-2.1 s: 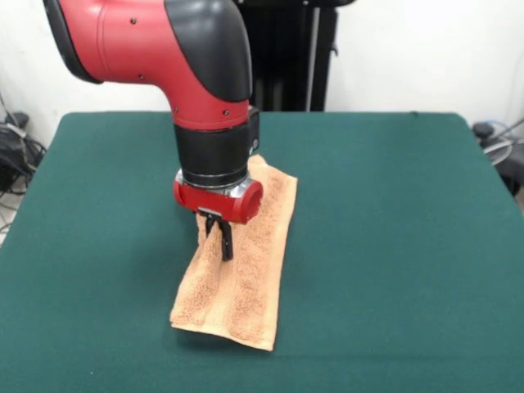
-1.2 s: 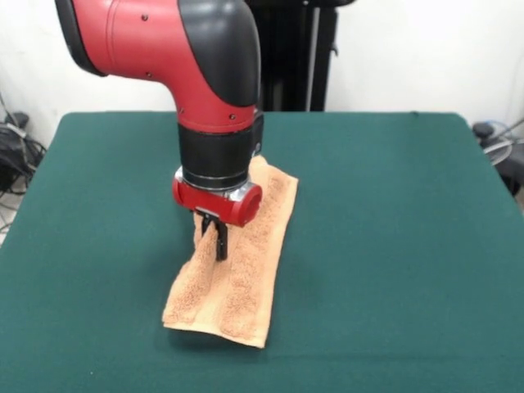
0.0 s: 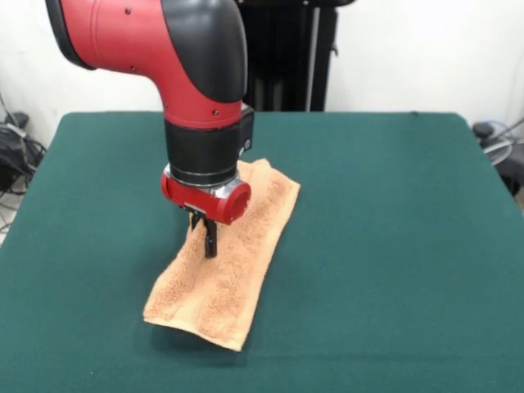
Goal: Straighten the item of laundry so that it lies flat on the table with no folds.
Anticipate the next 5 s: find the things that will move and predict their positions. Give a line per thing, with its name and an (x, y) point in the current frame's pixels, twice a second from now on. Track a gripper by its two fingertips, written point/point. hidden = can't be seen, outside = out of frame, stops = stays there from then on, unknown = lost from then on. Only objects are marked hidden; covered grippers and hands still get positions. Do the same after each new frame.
orange towel: (222, 253) (206, 239) (196, 228) (181, 268) (179, 267) (179, 267) (179, 267) (182, 264) (186, 260) stops
robot gripper: (197, 251)/(211, 257) (183, 232)/(197, 239) (171, 207)/(190, 216) (156, 197)/(195, 214) (156, 197)/(195, 214) (160, 200)/(198, 216) (172, 227)/(210, 243) (198, 247)/(230, 262) (220, 251)/(244, 262) (225, 255)/(237, 261) (228, 260)/(240, 267)

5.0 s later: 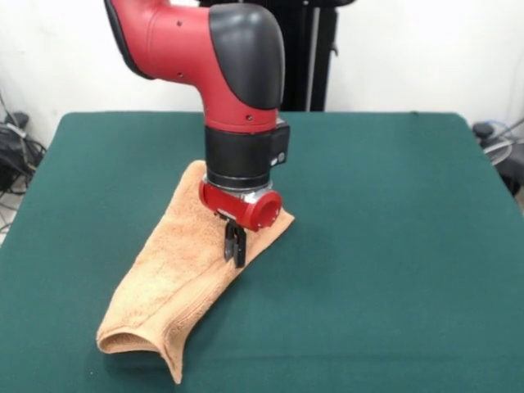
orange towel: (187, 261) (211, 271) (243, 279) (250, 282) (267, 287) (303, 299) (325, 305) stops
robot gripper: (228, 260)/(240, 267) (272, 265)/(283, 273) (320, 270)/(331, 278) (329, 275)/(341, 284) (353, 282)/(365, 293) (406, 299)/(418, 309) (418, 305)/(438, 320) (374, 290)/(406, 315) (328, 250)/(357, 273) (313, 211)/(343, 231) (261, 215)/(285, 237)

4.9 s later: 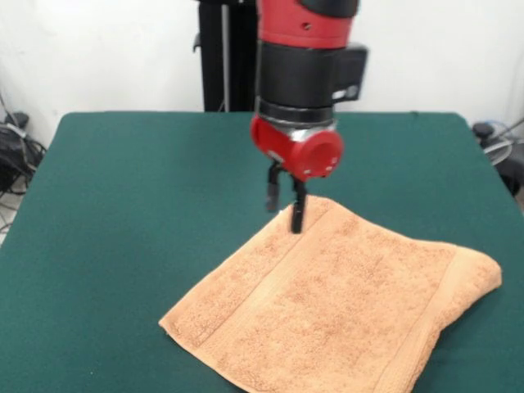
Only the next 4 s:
orange towel: (328, 305) (328, 305) (328, 305) (328, 305) (326, 305) (307, 299) (265, 286) (260, 283) (260, 283)
robot gripper: (272, 211)/(296, 233) (219, 232)/(237, 255) (226, 246)/(246, 269) (250, 257)/(271, 281) (244, 257)/(268, 279) (218, 251)/(242, 271) (162, 228)/(185, 247) (126, 189)/(148, 209) (115, 166)/(138, 185)

